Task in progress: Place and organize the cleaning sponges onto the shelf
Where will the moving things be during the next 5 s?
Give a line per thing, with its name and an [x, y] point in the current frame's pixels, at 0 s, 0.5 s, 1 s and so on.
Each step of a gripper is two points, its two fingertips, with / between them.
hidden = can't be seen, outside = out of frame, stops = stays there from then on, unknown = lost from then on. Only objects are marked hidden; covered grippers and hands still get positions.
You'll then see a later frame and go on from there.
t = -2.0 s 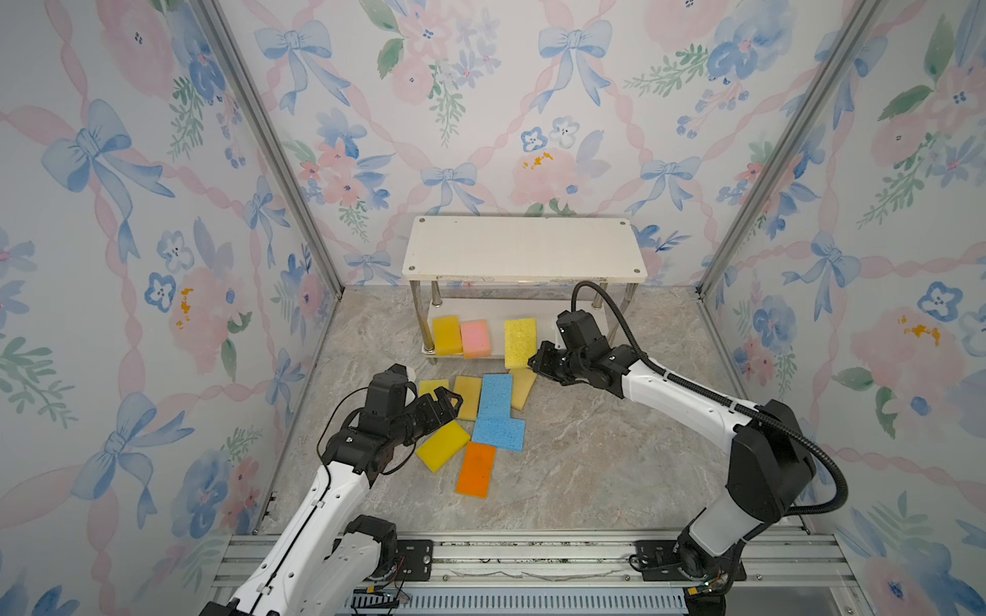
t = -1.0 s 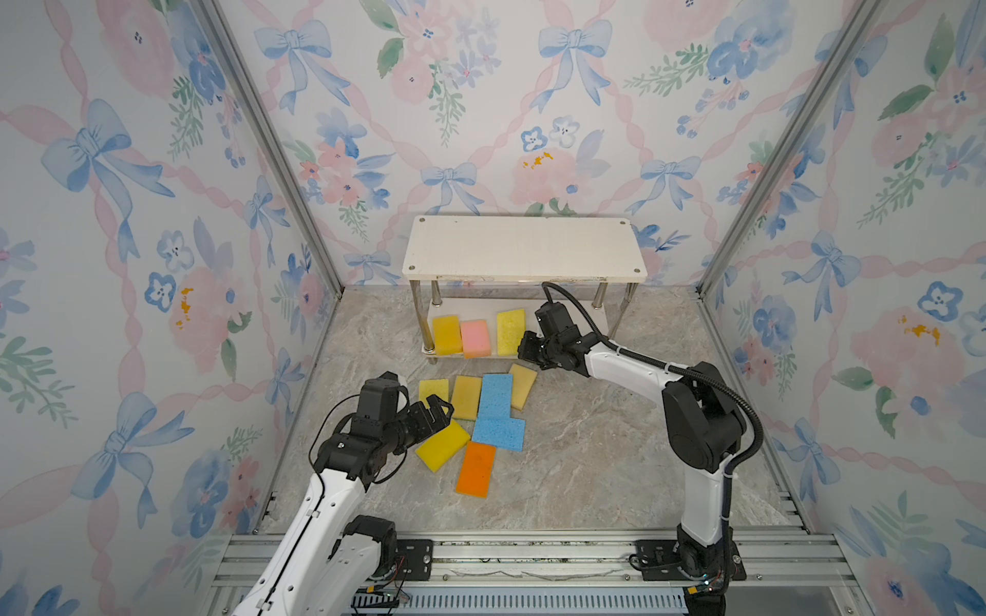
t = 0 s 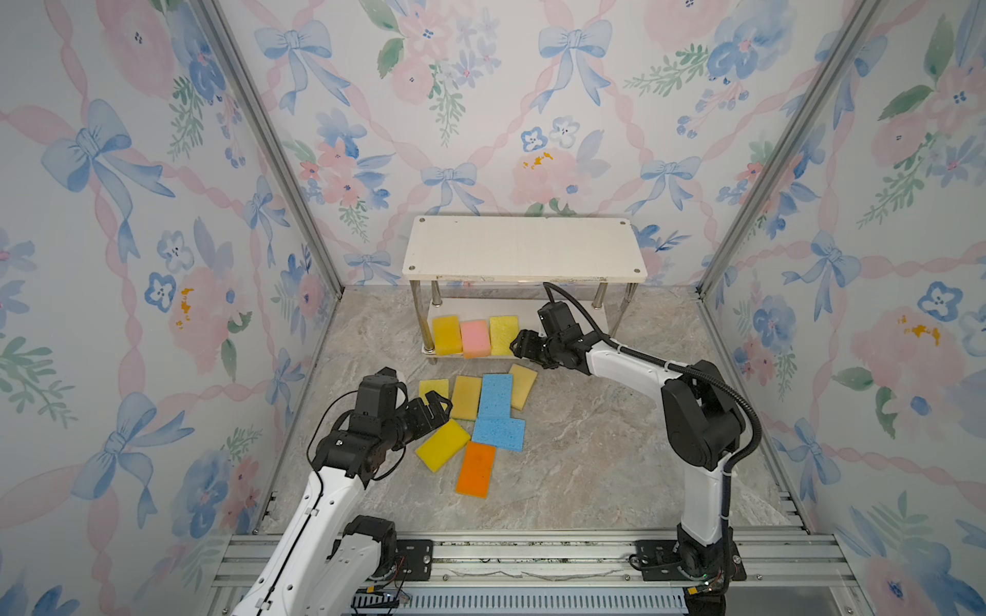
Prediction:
blue sponge: [495, 397] [495, 397] [495, 397] [495, 397] [499, 392] [510, 387] [521, 382] [532, 377] stops
robot's left gripper: [419, 421]/[450, 403] [423, 424]/[453, 407] [431, 445]/[461, 427] [434, 442]/[464, 425] [439, 435]/[468, 418] [471, 397]/[495, 382] [519, 377]/[534, 362] [523, 374]/[529, 367] [533, 370]/[535, 369] stops
robot's right gripper: [511, 345]/[531, 353] [520, 366]/[543, 373] [506, 410]/[527, 417] [498, 403]/[514, 409] [502, 403]/[506, 405] [542, 386]/[544, 387] [531, 396]/[534, 397] [542, 389]/[544, 391] [565, 391]/[583, 400] [553, 397]/[573, 405] [546, 392]/[560, 399]

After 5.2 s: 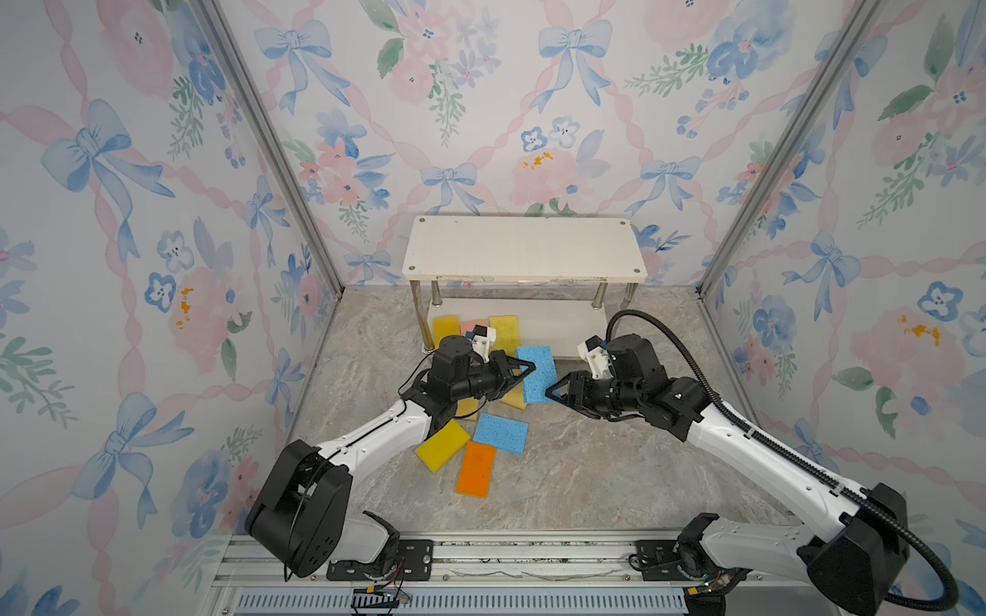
blue sponge: [538, 374] [538, 374] [539, 374] [545, 368] [547, 348] [541, 337] stops
robot's left gripper: [532, 369]/[533, 368] [533, 368]/[534, 367] [533, 368]/[534, 367] [482, 376]/[497, 359] [444, 410]/[467, 389] [443, 417]/[467, 396] [442, 421]/[466, 400] [441, 420]/[464, 399] [439, 422]/[463, 400] [447, 458]/[474, 437] [449, 450]/[474, 430]
robot's right gripper: [546, 393]/[559, 400] [547, 394]/[561, 401] [550, 395]/[554, 397] [561, 392]/[564, 393] [561, 358]/[564, 360] [548, 351]/[551, 352] [541, 345]/[546, 348] [538, 341]/[560, 351] [543, 353]/[569, 364] [531, 405]/[553, 418] [511, 391]/[527, 400]

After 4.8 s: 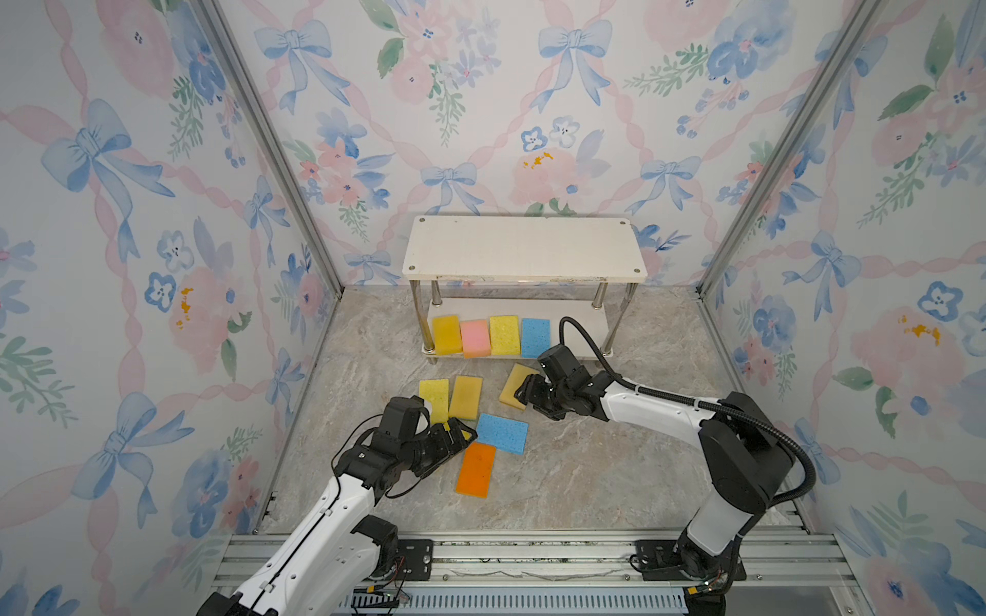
pale orange-yellow sponge: [519, 387] [519, 387] [519, 386] [523, 387] [543, 397] [558, 402] stops
robot's left gripper: [448, 453]/[474, 433] [445, 448]/[470, 427] [445, 448]/[470, 427] [446, 437]/[472, 417] [484, 421]/[510, 407] [537, 392]/[553, 384] [548, 387]/[549, 387] stops
robot's right gripper: [516, 395]/[535, 405] [513, 390]/[528, 397] [516, 397]/[528, 403] [525, 399]/[527, 400] [555, 420]/[556, 420] [570, 423]/[572, 423] [566, 419]/[578, 421] [585, 408]/[602, 426] [570, 405]/[580, 418] [570, 409]/[579, 421] [568, 414]/[578, 425]

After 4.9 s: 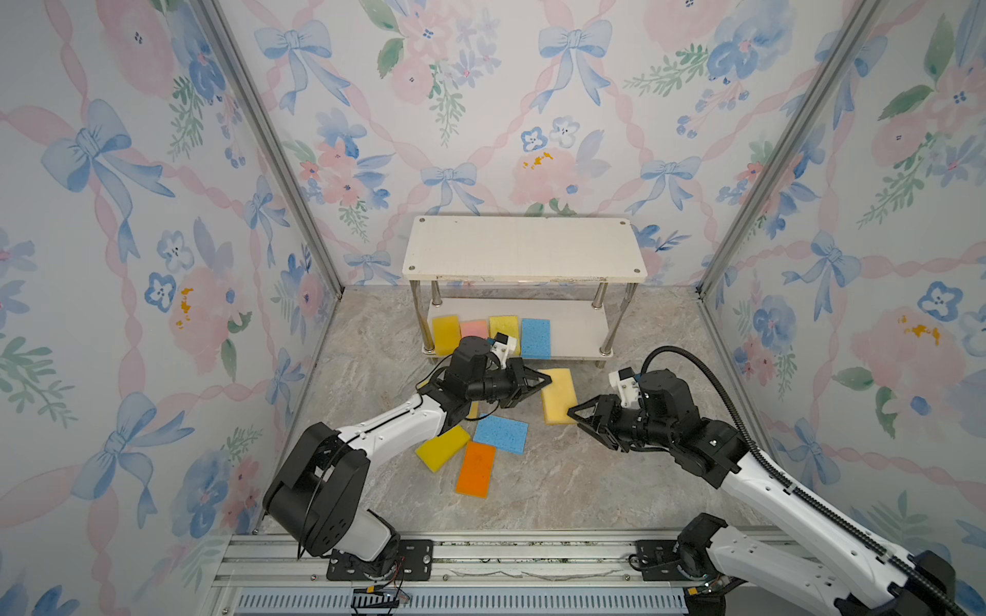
pale orange-yellow sponge: [559, 396] [559, 394] [561, 393] [562, 376] [562, 357] [562, 344] [562, 331] stops
robot's left gripper: [548, 381]/[548, 381] [548, 380]/[548, 380] [548, 379]/[548, 379] [516, 384]/[534, 365] [468, 407]/[486, 384] [457, 417]/[473, 393] [457, 424]/[473, 399] [457, 424]/[472, 400] [456, 424]/[472, 400] [444, 435]/[466, 411] [437, 451]/[465, 429]
robot's right gripper: [568, 413]/[577, 424] [567, 416]/[576, 426] [574, 417]/[576, 420] [581, 408]/[582, 409] [577, 359]/[577, 360] [576, 347]/[576, 348] [573, 350]/[574, 351] [567, 340]/[580, 357] [571, 337]/[586, 357] [554, 368]/[576, 386] [505, 432]/[529, 418]

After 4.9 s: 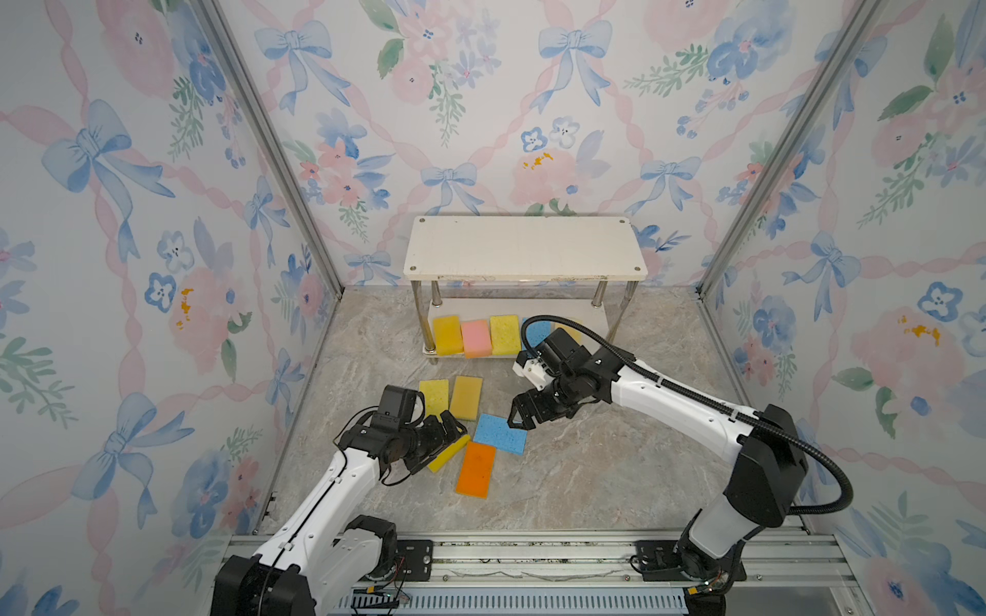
blue sponge: [501, 433] [501, 433] [501, 433] [501, 433] [508, 424] [515, 415] [522, 407] [525, 395] [529, 383] stops
robot's left gripper: [436, 451]/[464, 428] [437, 448]/[464, 426] [435, 447]/[463, 425] [435, 446]/[462, 424] [436, 440]/[463, 417] [454, 432]/[480, 411] [494, 399]/[515, 384] [512, 387]/[513, 387] [518, 369]/[518, 368] stops
robot's right gripper: [511, 424]/[538, 414] [506, 455]/[525, 425] [504, 457]/[517, 422] [503, 456]/[517, 421] [512, 445]/[525, 424] [529, 446]/[546, 433] [520, 421]/[540, 413] [520, 409]/[543, 405] [549, 394]/[561, 404] [547, 389]/[553, 397] [546, 390]/[553, 399]

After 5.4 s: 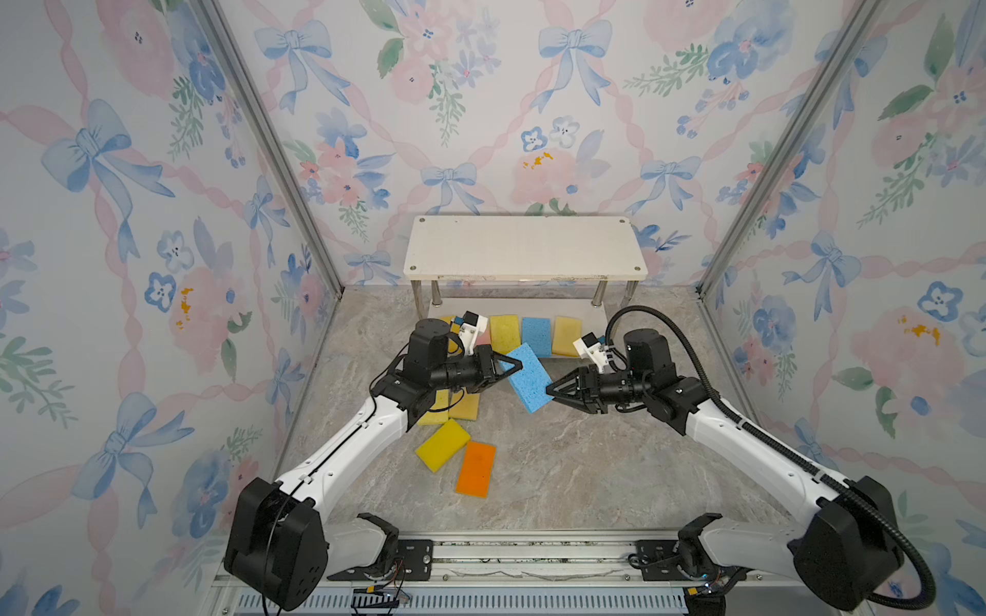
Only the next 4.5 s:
blue sponge: [530, 377] [526, 363] [500, 309] [473, 273] [456, 263] [438, 253] stops
robot's left gripper: [520, 367]/[520, 367] [515, 371]/[522, 365] [462, 396]/[472, 383] [455, 419]/[466, 402] [455, 428]/[467, 407] [454, 432]/[467, 411] [453, 431]/[467, 411] [453, 431]/[466, 411] [453, 433]/[466, 413] [443, 439]/[464, 416]
robot's right gripper: [546, 391]/[552, 397] [547, 381]/[549, 383] [535, 325]/[536, 326] [457, 266]/[458, 266] [444, 248]/[444, 249] [440, 260]/[440, 261] [436, 252]/[444, 266] [441, 254]/[456, 272] [446, 288]/[469, 298] [515, 393]/[543, 398]

